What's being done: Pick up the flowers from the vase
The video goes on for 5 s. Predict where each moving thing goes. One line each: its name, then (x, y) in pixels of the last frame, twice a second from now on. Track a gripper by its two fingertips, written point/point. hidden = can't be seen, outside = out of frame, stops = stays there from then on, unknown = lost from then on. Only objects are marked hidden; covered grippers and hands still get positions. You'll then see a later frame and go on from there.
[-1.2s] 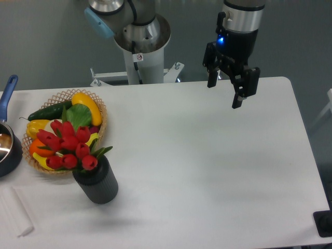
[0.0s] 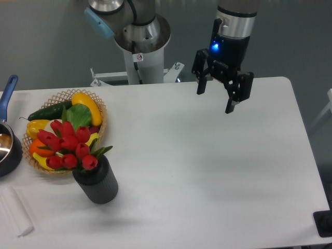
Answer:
gripper: (228, 111)/(201, 94) (213, 120)/(182, 104) (186, 143)/(155, 127) (154, 156)/(128, 136) (132, 156)/(109, 134) (105, 165)/(85, 140) (101, 166)/(82, 141) (91, 173)/(73, 147) (87, 174)/(70, 148) (83, 170)/(73, 154) (84, 169)/(74, 155)

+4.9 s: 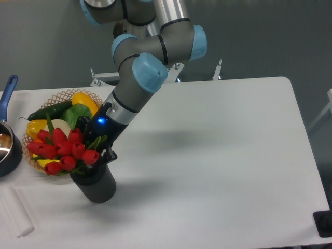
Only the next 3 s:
red tulip bouquet: (67, 151) (66, 149) (70, 137) (69, 130) (68, 122) (67, 115) (94, 106)
dark grey ribbed vase: (93, 179) (94, 180) (96, 181) (96, 183) (95, 185) stops
gripper: (84, 169)/(74, 155) (80, 167)/(71, 154) (87, 159)/(77, 146) (93, 152)/(79, 138) (85, 147)/(70, 132) (80, 142)/(65, 126) (98, 136)/(81, 119)

